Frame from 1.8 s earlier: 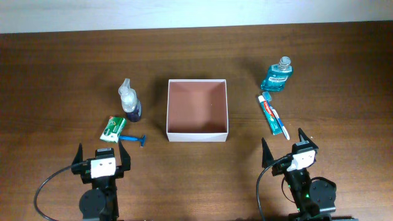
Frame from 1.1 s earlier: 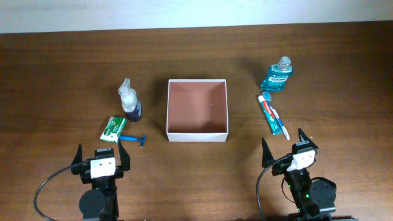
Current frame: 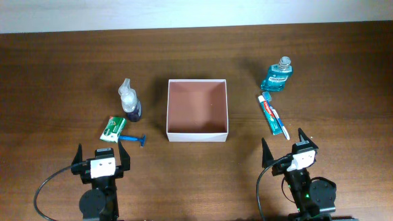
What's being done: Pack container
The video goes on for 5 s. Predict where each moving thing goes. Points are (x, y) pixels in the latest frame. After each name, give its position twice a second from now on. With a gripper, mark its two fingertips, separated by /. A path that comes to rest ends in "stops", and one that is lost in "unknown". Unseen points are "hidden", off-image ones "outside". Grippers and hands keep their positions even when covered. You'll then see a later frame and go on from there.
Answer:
robot's left gripper: (82, 144)/(118, 140) (82, 144)/(118, 140) (82, 144)/(118, 140) (82, 144)/(118, 140) (82, 144)/(118, 140) (108, 133)/(143, 141) (119, 127)/(154, 146) (120, 101)/(154, 124) (101, 110)/(133, 109) (110, 103)/(131, 99) (107, 98)/(132, 95)

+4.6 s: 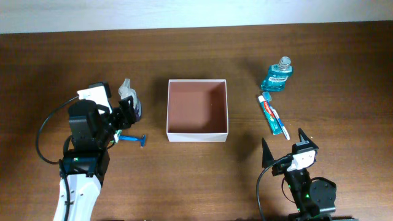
robot's left gripper: (110, 102)/(131, 98) (106, 95)/(132, 93) (113, 92)/(142, 93) (114, 97)/(143, 96) (116, 97)/(134, 96) (120, 92)/(128, 92) (118, 89)/(127, 88) (108, 93)/(138, 94) (109, 89)/(139, 90) (112, 86)/(141, 87) (115, 86)/(137, 87)

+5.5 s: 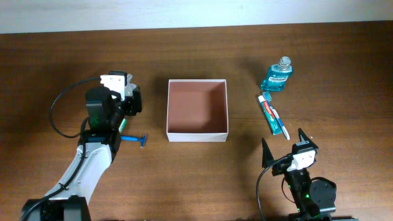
clear pump bottle with purple liquid: (130, 96) (130, 96) (130, 96) (131, 96) (132, 98) (142, 99) (148, 99) stops
robot's left gripper: (114, 85)/(138, 87) (114, 84)/(139, 86) (118, 83)/(136, 84) (119, 80)/(133, 81) (116, 77)/(127, 78) (109, 75)/(119, 75) (123, 82)/(143, 86) (123, 90)/(151, 100) (131, 88)/(157, 101) (133, 95)/(158, 107) (132, 99)/(157, 110)

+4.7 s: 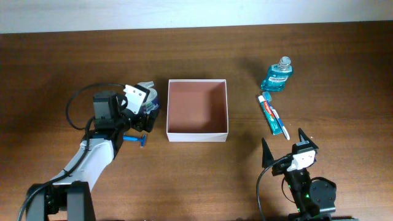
clear pump bottle with purple liquid: (148, 99) (148, 98) (147, 97) (147, 94) (147, 94) (147, 94) (148, 94) (150, 94) (153, 96) (154, 95) (157, 89)
robot's left gripper: (134, 98)/(158, 110) (130, 99)/(155, 110) (129, 98)/(145, 104) (134, 99)/(141, 102) (124, 83)/(151, 93) (130, 75)/(155, 88) (141, 77)/(150, 83) (143, 78)/(151, 83) (146, 80)/(154, 85) (136, 79)/(145, 83) (135, 70)/(146, 73)

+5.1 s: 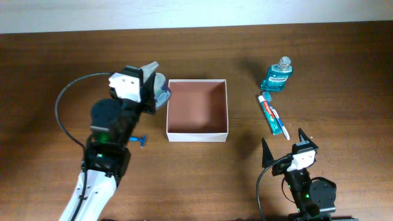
clear pump bottle with purple liquid: (158, 88) (174, 95) (180, 98) (187, 85) (183, 85) (180, 86) (180, 87) stops
robot's left gripper: (142, 71)/(153, 73) (157, 79)/(168, 79) (167, 77)/(179, 78) (178, 72)/(188, 72) (172, 74)/(182, 74) (169, 75)/(179, 73) (169, 77)/(179, 76) (169, 79)/(185, 76) (168, 85)/(187, 82) (162, 98)/(179, 97) (162, 108)/(162, 108)

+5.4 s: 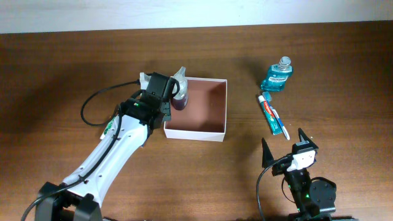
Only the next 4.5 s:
robot's left gripper: (152, 106)/(152, 106) (154, 112)/(154, 112) (161, 117)/(161, 117) (167, 121)/(167, 121) (149, 120)/(149, 120) (125, 124)/(132, 120) (119, 131)/(125, 125) (123, 147)/(131, 136) (130, 148)/(135, 136) (139, 143)/(143, 132)

